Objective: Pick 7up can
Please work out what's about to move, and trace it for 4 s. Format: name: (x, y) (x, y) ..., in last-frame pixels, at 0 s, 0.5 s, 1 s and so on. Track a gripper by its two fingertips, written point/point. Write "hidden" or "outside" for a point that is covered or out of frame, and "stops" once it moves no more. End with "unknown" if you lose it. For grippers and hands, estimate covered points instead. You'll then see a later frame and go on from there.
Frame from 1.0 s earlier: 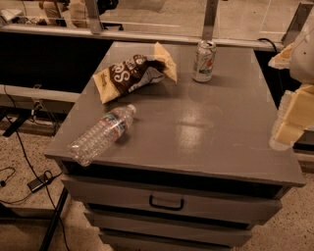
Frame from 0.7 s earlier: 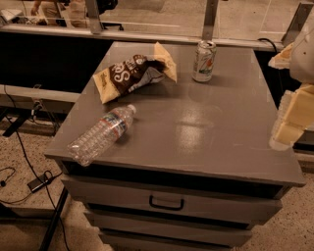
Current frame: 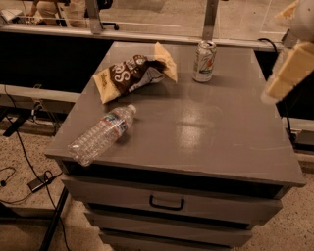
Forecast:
robot gripper: (267, 100)/(277, 19) (235, 59)/(258, 8) (223, 43)/(252, 3) (218, 45)/(247, 9) (207, 50)/(234, 19) (195, 56)/(220, 32) (189, 63)/(212, 43) (190, 65)/(208, 48) (195, 61)/(204, 50)

